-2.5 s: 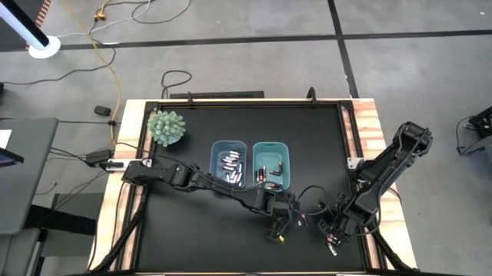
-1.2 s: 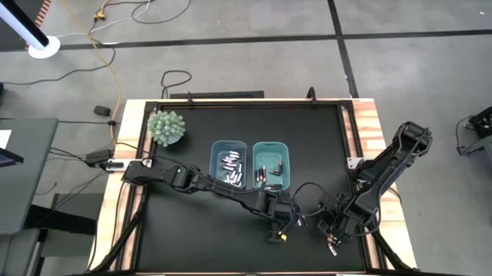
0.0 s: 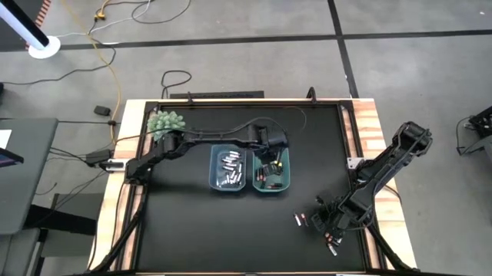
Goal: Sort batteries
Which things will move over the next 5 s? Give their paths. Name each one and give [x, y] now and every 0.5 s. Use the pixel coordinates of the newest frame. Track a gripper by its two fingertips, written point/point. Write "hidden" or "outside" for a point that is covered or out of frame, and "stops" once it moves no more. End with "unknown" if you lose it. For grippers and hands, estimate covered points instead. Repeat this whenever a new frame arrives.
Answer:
robot's left gripper: [271, 155]/[272, 158] [266, 160]/[267, 162] [267, 156]/[268, 162] [273, 153]/[274, 160] [282, 170]/[283, 178] [292, 204]/[290, 213] [300, 213]/[297, 221] [297, 213]/[294, 221] [299, 201]/[297, 210] [261, 161]/[265, 169] [226, 190]/[230, 197]

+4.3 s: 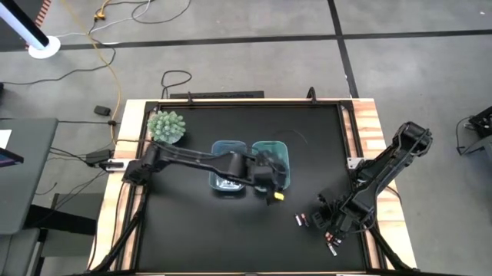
robot's left gripper: [282, 174]/[284, 182] [233, 179]/[239, 186] [212, 182]/[215, 190] [191, 167]/[193, 175] [189, 165]/[191, 172] [192, 169]/[195, 175] stops
robot's right gripper: [316, 216]/[320, 214] [320, 211]/[324, 207] [307, 213]/[311, 210] [300, 208]/[305, 206] [306, 217]/[316, 212] [306, 225]/[317, 218] [302, 224]/[312, 217] [301, 219]/[311, 212] [304, 219]/[313, 214] [309, 224]/[314, 222] [312, 222]/[315, 221]

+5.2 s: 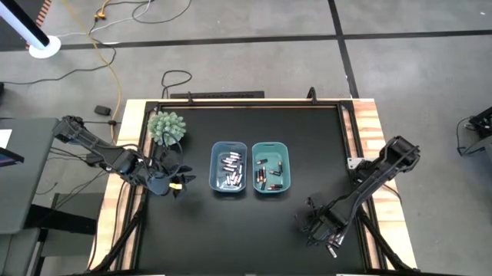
robot's left gripper: [193, 170]/[196, 177] [194, 169]/[196, 177] [194, 171]/[196, 179] [199, 179]/[198, 188] [198, 181]/[197, 190] [198, 182]/[197, 191] [198, 182]/[197, 191] [200, 183]/[199, 192] [214, 194]/[214, 203] [225, 204]/[224, 214] [225, 206]/[225, 216]
robot's right gripper: [313, 219]/[316, 218] [312, 198]/[315, 197] [271, 164]/[274, 162] [260, 171]/[262, 169] [260, 168]/[262, 167] [259, 168]/[263, 166] [262, 171]/[270, 165] [269, 165]/[277, 159] [297, 202]/[306, 195] [300, 226]/[308, 221] [296, 226]/[304, 220]

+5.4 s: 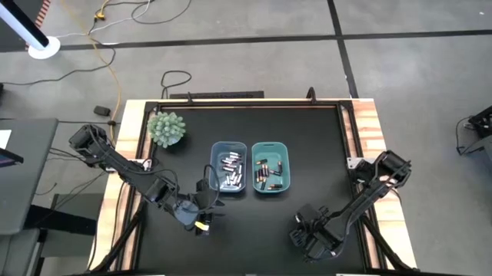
silver battery: [298, 221] hidden hidden hidden hidden hidden [221, 176] [221, 176] [221, 176] hidden hidden
robot's left gripper: [225, 206]/[225, 216] [225, 206]/[224, 216] [225, 204]/[224, 213] [207, 178]/[208, 186] [187, 161]/[188, 170] [181, 151]/[183, 159] [180, 147]/[182, 155] [182, 149]/[184, 157] [205, 160]/[207, 168] [227, 169]/[229, 178] [243, 180]/[245, 189]
robot's right gripper: [297, 224]/[304, 219] [299, 221]/[300, 221] [292, 206]/[293, 205] [248, 177]/[249, 176] [221, 168]/[222, 167] [225, 176]/[227, 175] [222, 175]/[229, 170] [228, 162]/[234, 157] [264, 179]/[270, 173] [303, 214]/[311, 211] [326, 234]/[334, 231]

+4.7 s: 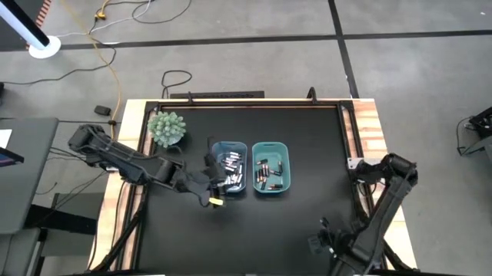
robot's left gripper: [236, 173]/[238, 182] [243, 183]/[244, 193] [242, 185]/[244, 194] [240, 184]/[241, 193] [240, 184]/[241, 194] [240, 185]/[241, 194] [240, 186]/[241, 195] [240, 186]/[241, 195] [239, 185]/[240, 195] [239, 186]/[239, 196] [226, 187]/[225, 196]
robot's right gripper: [318, 229]/[326, 226] [340, 243]/[347, 237] [343, 232]/[348, 226] [339, 237]/[345, 232] [330, 256]/[336, 253] [331, 257]/[337, 254] [332, 255]/[338, 253] [329, 256]/[334, 253] [329, 254]/[332, 253] [328, 251]/[331, 250] [297, 231]/[299, 229]

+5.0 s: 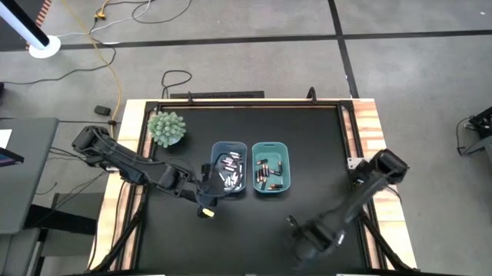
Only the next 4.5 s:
robot's left gripper: [227, 188]/[227, 197] [207, 175]/[207, 183] [192, 159]/[193, 168] [191, 156]/[192, 165] [191, 154]/[192, 162] [198, 158]/[198, 166] [191, 153]/[191, 161] [193, 159]/[192, 166] stops
robot's right gripper: [299, 233]/[302, 231] [253, 189]/[255, 188] [220, 163]/[222, 162] [224, 165]/[229, 162] [232, 171]/[239, 164] [246, 162]/[254, 155] [274, 178]/[284, 172] [299, 201]/[310, 198] [320, 223]/[331, 220] [327, 237]/[336, 230]

